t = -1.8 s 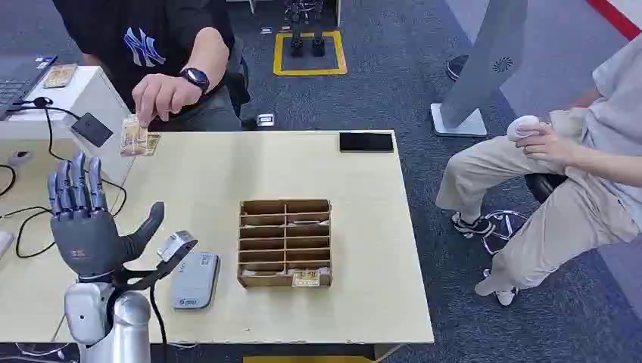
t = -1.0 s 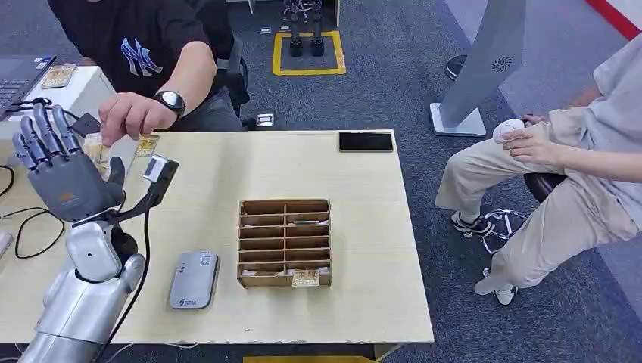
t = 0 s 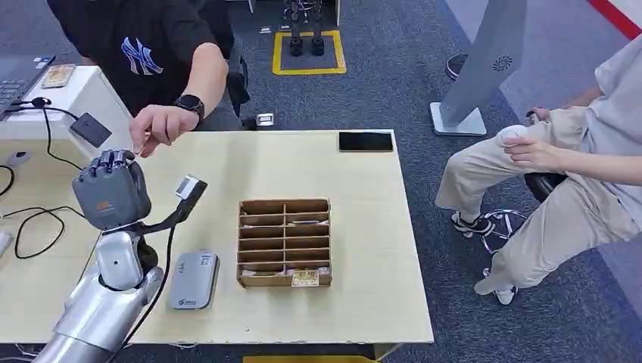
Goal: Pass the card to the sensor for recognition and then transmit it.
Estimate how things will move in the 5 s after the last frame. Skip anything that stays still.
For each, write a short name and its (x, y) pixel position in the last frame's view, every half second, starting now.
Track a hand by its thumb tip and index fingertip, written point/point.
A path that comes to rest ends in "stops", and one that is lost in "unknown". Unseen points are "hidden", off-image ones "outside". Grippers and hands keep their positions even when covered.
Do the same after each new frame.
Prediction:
yellow printed card: (133, 163) (152, 172) (164, 183) (170, 194) (176, 208) (185, 224) (191, 233) (192, 235) (194, 238) (199, 238) (206, 236)
gray card reader: (195, 280) (195, 280) (195, 280) (199, 267) (204, 257) (208, 253) stops
white VR controller: (516, 141) (521, 151) (520, 160) (523, 173) (526, 184) (527, 188) (528, 187) (528, 185) stops
robot hand: (133, 162)/(128, 152) (166, 173)/(162, 164) (167, 183)/(162, 174) (173, 195)/(168, 186) (178, 210)/(173, 201) (185, 226)/(180, 217) (192, 234)/(190, 225) (194, 237)/(192, 228) (196, 241)/(195, 232) (202, 241)/(203, 232) (211, 241)/(210, 232)
human hand (with watch) on the left: (137, 149)/(143, 155) (198, 191)/(207, 199) (188, 226)/(204, 238) (188, 221)/(201, 235) (190, 217)/(200, 232) (193, 216)/(201, 228) stops
human hand (operator's near hand) on the right: (507, 140)/(505, 150) (509, 149)/(505, 156) (509, 159)/(508, 167) (514, 171)/(511, 178) (518, 181)/(513, 189) (520, 186)/(515, 193) (521, 183)/(515, 191) (521, 181)/(515, 188) stops
human hand (operator's far hand) on the right: (534, 110)/(536, 119) (541, 103)/(543, 117) (544, 105)/(546, 119) (543, 106)/(546, 120) (542, 106)/(544, 120) (536, 104)/(539, 116) (528, 101)/(532, 110) stops

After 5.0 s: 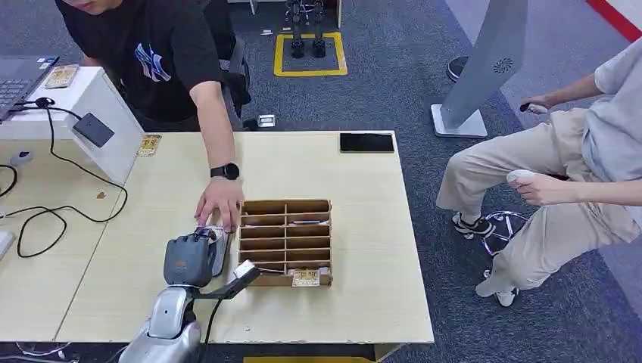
yellow printed card: (206, 236) (206, 236) (208, 236) (213, 231) (186, 169) (174, 161) (152, 146) (149, 149) stops
white VR controller: (526, 181) (526, 171) (546, 122) (544, 106) (536, 109) (533, 108) (548, 118) (547, 123) (545, 129) (556, 143) (578, 155)
robot hand: (211, 241)/(210, 232) (211, 241)/(210, 232) (213, 241)/(212, 232) (212, 233)/(207, 224) (173, 173)/(169, 162) (164, 167)/(156, 156) (192, 172)/(131, 136) (175, 176)/(111, 149) (162, 181)/(95, 160) (176, 193)/(113, 173) (198, 213)/(140, 190)
human hand (with watch) on the left: (197, 217)/(201, 227) (197, 217)/(201, 227) (197, 217)/(201, 227) (199, 206)/(211, 218) (204, 161)/(214, 183) (186, 155)/(186, 163) (152, 136)/(157, 146) (147, 139)/(148, 153) (163, 157)/(167, 169) (215, 193)/(224, 199) (236, 205)/(244, 210)
human hand (operator's near hand) on the right: (519, 178)/(514, 185) (522, 168)/(514, 175) (548, 112)/(527, 124) (552, 94)/(524, 106) (546, 97)/(516, 108) (544, 95)/(510, 108) (552, 103)/(525, 118) (549, 109)/(523, 123) (545, 116)/(521, 129) (558, 132)/(534, 147) (585, 145)/(558, 157)

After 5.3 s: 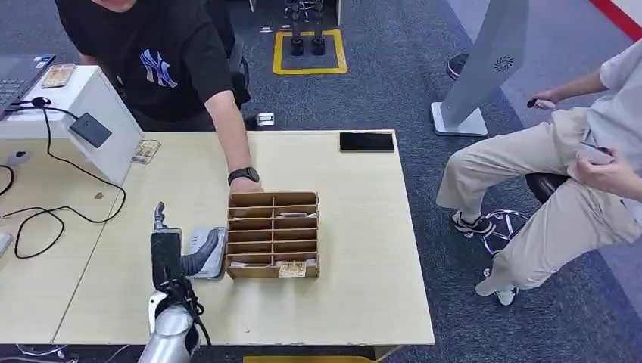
white VR controller: (598, 158) (603, 165) (606, 161) (600, 155) (591, 150) (590, 146) (586, 150) (582, 156) (577, 161) stops
robot hand: (215, 231)/(162, 203) (209, 256)/(155, 217) (217, 277)/(174, 228) (230, 295)/(212, 243) (238, 305)/(252, 260) (233, 281)/(237, 234) (236, 274)/(242, 228) (246, 284)/(259, 240) (245, 277)/(252, 252) (243, 271)/(246, 261) (239, 269)/(240, 258)
human hand (operator's near hand) on the right: (609, 150)/(578, 157) (616, 156)/(584, 162) (615, 153)/(587, 156) (599, 147)/(581, 151) (587, 143)/(573, 148) (587, 139)/(573, 143) (582, 143)/(569, 148) (576, 148)/(565, 154) (573, 154)/(561, 161) stops

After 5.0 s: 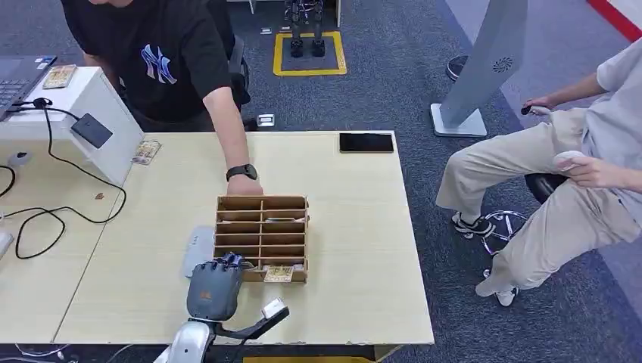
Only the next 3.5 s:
gold printed card: (238, 267) (233, 267) (233, 253) (226, 221) (210, 175) (186, 165) (162, 154) (147, 147)
white VR controller: (574, 163) (595, 133) (607, 76) (563, 47) (506, 58) (524, 75) (543, 92) (554, 102)
robot hand: (239, 269)/(240, 258) (232, 268)/(232, 258) (224, 254)/(219, 244) (212, 223)/(204, 213) (197, 178)/(183, 167) (193, 166)/(163, 153) (190, 155)/(142, 139) (188, 147)/(129, 130)
human hand (with watch) on the left: (227, 199)/(235, 205) (223, 190)/(230, 195) (218, 166)/(223, 172) (214, 146)/(219, 164) (209, 150)/(222, 177) (182, 145)/(190, 167) (155, 140)/(158, 156) (138, 137)/(138, 149)
human hand (operator's near hand) on the right: (571, 157)/(559, 165) (594, 129)/(578, 132) (614, 68)/(590, 72) (579, 34)/(545, 45) (515, 44)/(488, 58) (531, 61)/(505, 77) (547, 79)/(522, 96) (557, 89)/(532, 107)

